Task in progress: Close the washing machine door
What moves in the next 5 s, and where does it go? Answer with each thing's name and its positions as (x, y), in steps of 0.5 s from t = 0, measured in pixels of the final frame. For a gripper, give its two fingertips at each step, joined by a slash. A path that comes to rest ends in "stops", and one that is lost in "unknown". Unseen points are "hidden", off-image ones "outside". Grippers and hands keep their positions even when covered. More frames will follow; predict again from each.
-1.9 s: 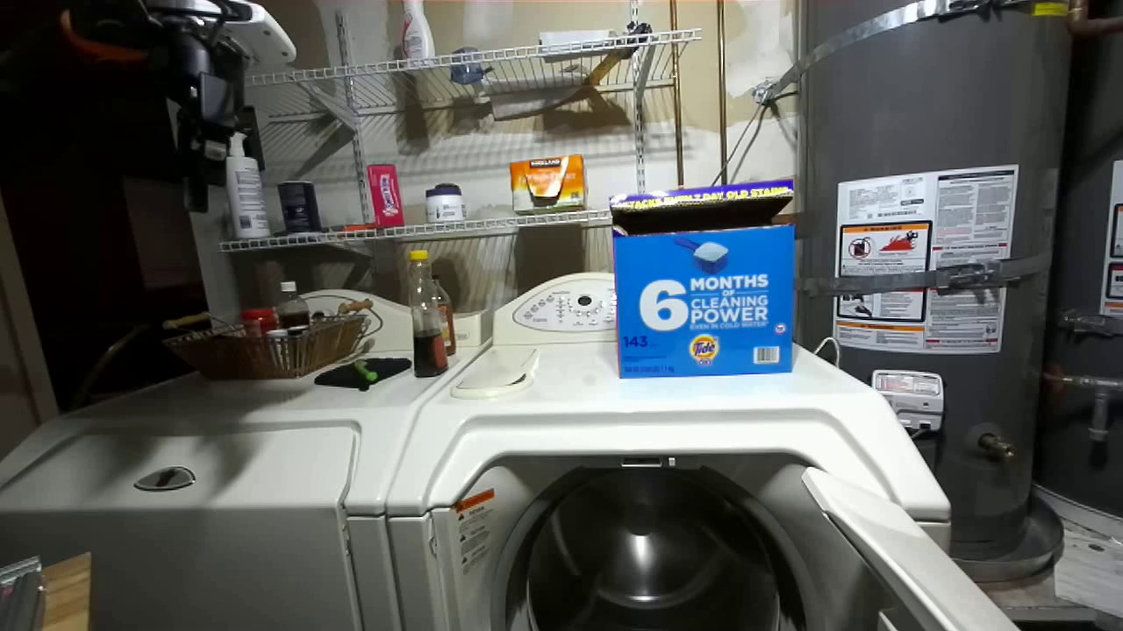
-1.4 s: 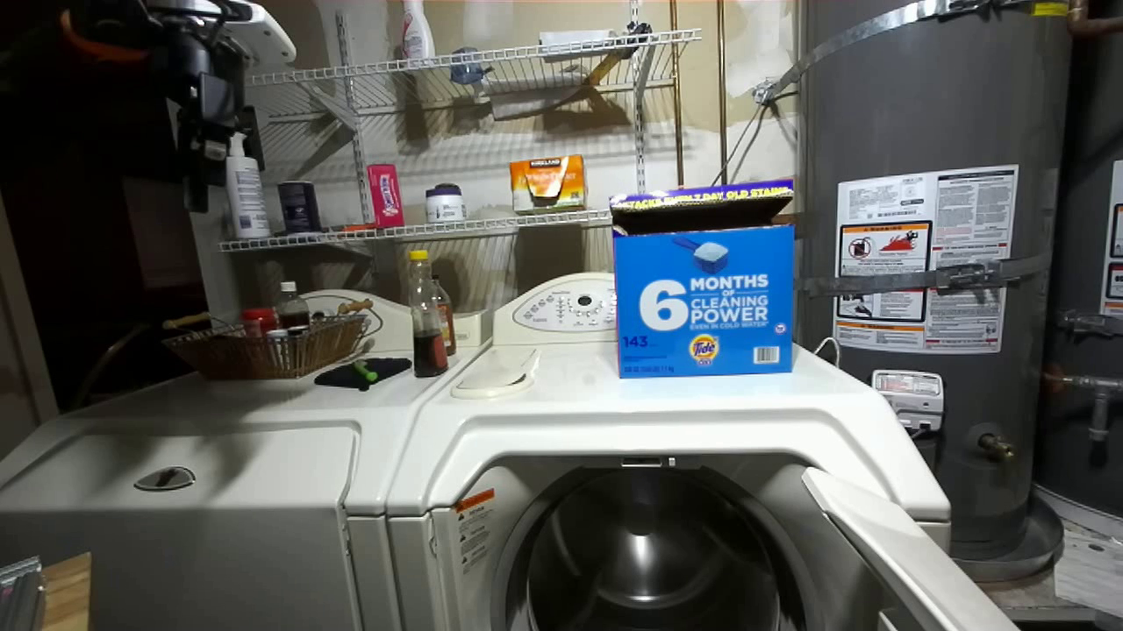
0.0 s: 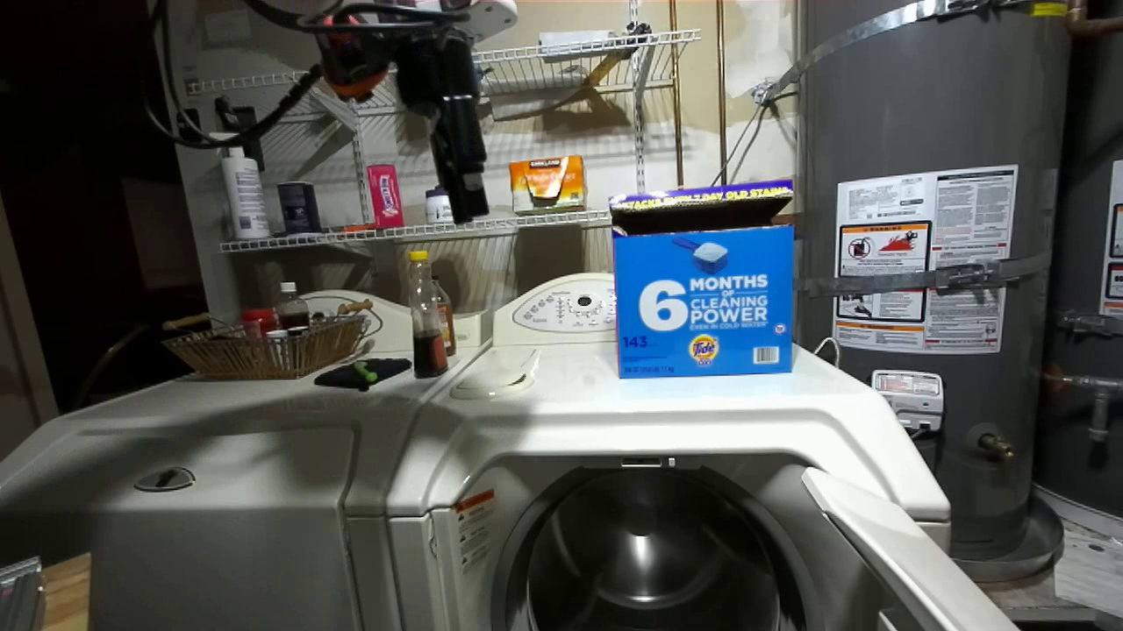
white washing machine door: (905, 578) (905, 578) (905, 578) (905, 578) (905, 578) (905, 578) (905, 578) (905, 578) (889, 580) (843, 580) (762, 574)
gripper: (480, 213)/(467, 221) (598, 255)/(580, 253) (689, 297)/(662, 288) (693, 303)/(665, 294) (780, 367)/(732, 342) (936, 480)/(851, 430) (1081, 611)/(960, 525) outside/(964, 578) outside/(907, 562) (885, 628)/(846, 550) (779, 578)/(785, 520)

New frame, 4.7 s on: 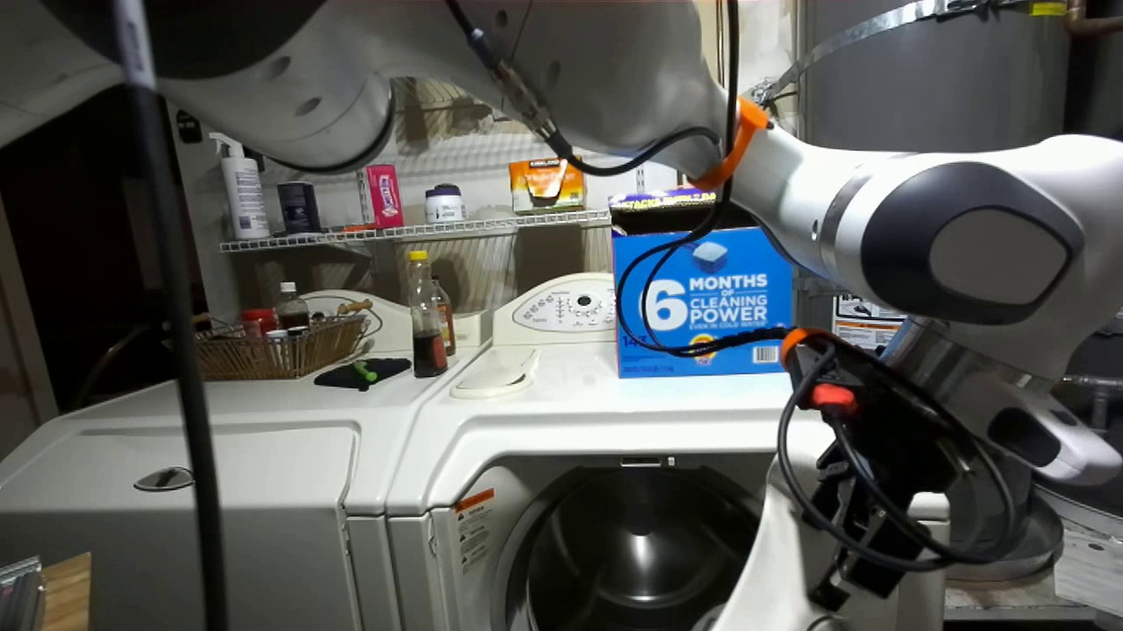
white washing machine door: (807, 580) (722, 569) (663, 552) (656, 547) (656, 547) (656, 547) (656, 547) (656, 547) (656, 547) (656, 543) (655, 532)
gripper: (825, 606)/(811, 537) (775, 541)/(783, 487) (781, 440)/(760, 395) (774, 441)/(747, 396) (747, 490)/(697, 440) (744, 584)/(658, 518) outside/(621, 594) outside/(647, 628) outside outside outside/(611, 629)

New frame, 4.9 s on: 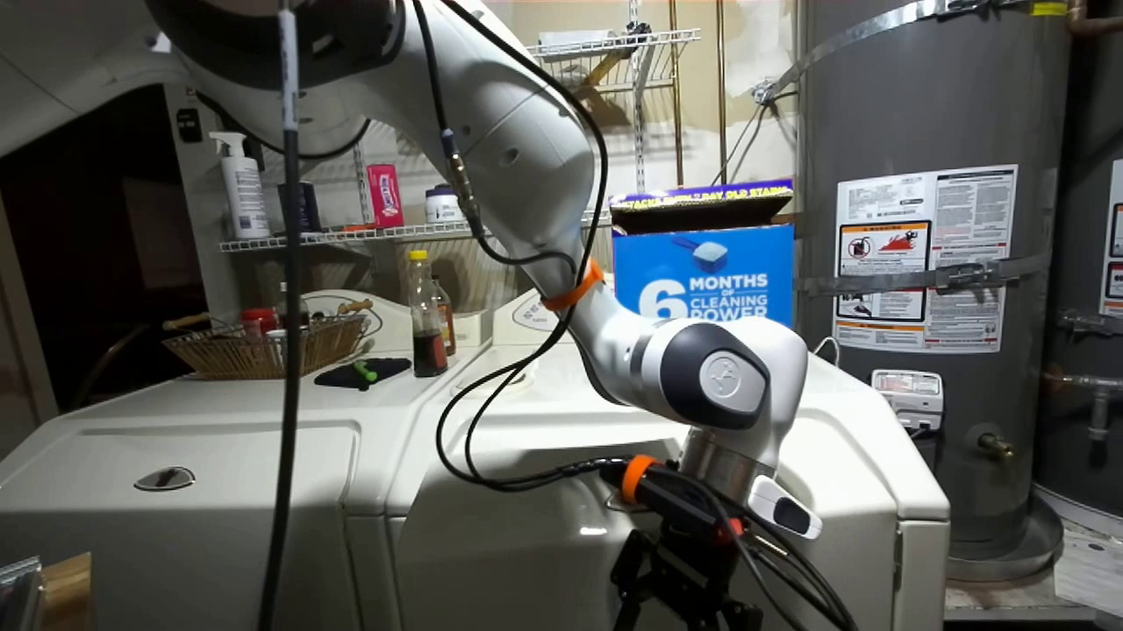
gripper: outside outside/(587, 606) outside/(585, 607) outside/(578, 593) outside/(569, 571) (587, 605)/(562, 536) (584, 601)/(559, 533) stops

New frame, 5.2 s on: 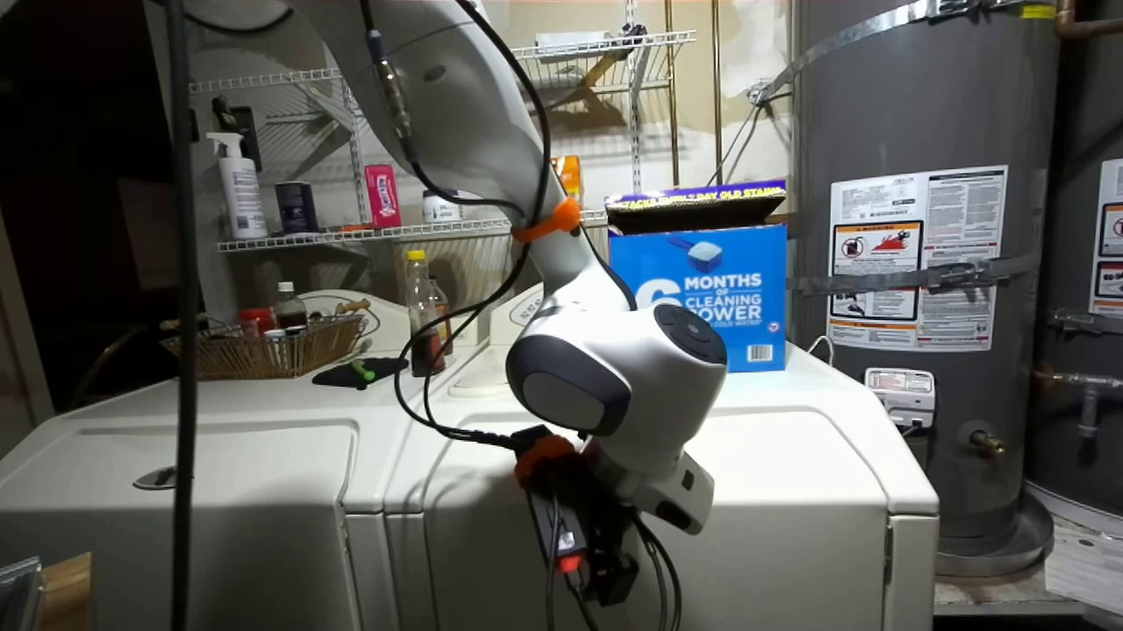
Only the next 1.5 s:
gripper: (586, 597)/(562, 528) (610, 511)/(569, 454) (569, 416)/(512, 386) (573, 421)/(516, 390)

